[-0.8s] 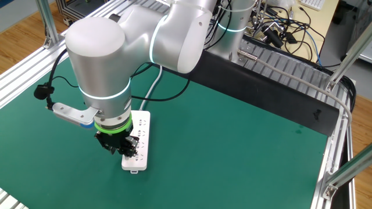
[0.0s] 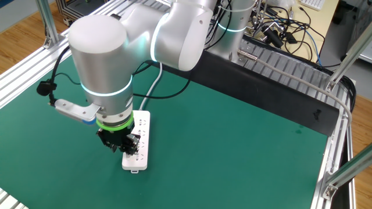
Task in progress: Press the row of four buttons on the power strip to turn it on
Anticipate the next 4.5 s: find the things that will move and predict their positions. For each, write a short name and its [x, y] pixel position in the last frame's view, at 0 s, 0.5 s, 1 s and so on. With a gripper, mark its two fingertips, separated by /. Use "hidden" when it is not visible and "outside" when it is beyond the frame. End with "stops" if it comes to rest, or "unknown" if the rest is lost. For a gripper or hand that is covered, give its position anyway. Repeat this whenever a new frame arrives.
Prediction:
gripper: [128, 155]/[116, 151] [128, 154]/[117, 150] [128, 148]/[117, 143] [125, 149]/[114, 144] [124, 148]/[115, 141] [125, 147]/[115, 140] [125, 147]/[115, 140] [125, 145]/[115, 139] [123, 127]/[118, 123] [125, 124]/[120, 120]

